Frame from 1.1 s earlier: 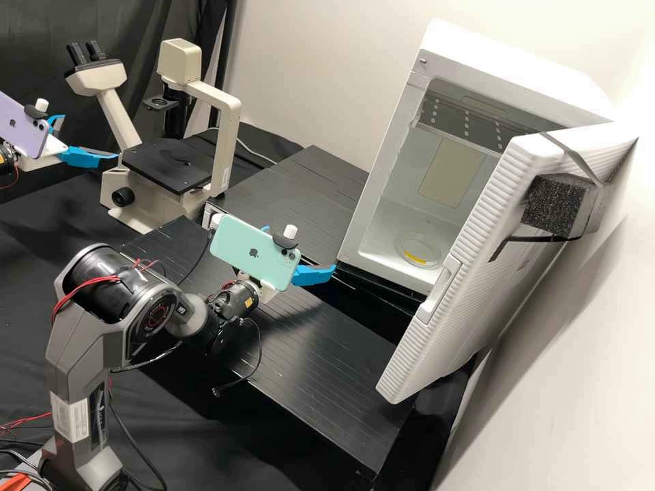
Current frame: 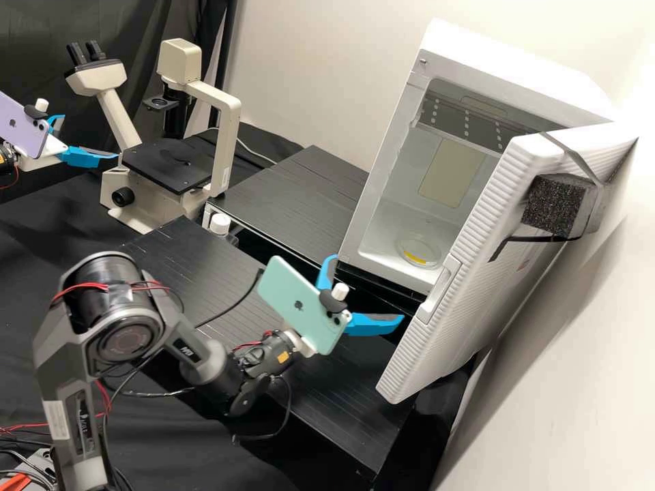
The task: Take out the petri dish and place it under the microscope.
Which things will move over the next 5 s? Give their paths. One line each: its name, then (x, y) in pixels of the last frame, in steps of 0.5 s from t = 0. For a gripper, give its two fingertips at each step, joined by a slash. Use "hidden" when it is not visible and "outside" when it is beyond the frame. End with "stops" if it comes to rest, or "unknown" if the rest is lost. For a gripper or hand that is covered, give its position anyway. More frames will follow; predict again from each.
robot's right gripper: (404, 320)/(338, 260) (446, 284)/(375, 233) (453, 273)/(382, 231) (457, 277)/(388, 239) (461, 277)/(392, 239) (468, 275)/(399, 239) (467, 275)/(398, 239) (452, 263)/(408, 240) (448, 260)/(405, 237) stops

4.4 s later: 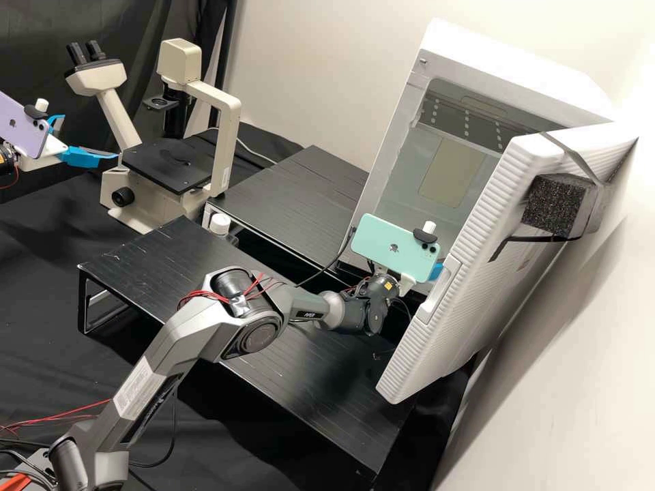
clear petri dish with yellow label: hidden hidden hidden hidden (348, 240) (277, 207) hidden hidden hidden hidden hidden
robot's right gripper: (446, 258)/(403, 236) (446, 259)/(402, 236) (444, 261)/(401, 238) (441, 278)/(397, 251) (380, 262)/(332, 234) (251, 183)/(192, 170) (209, 160)/(154, 150) (205, 162)/(156, 153) (193, 156)/(145, 150) (191, 158)/(146, 153) (199, 162)/(155, 154)

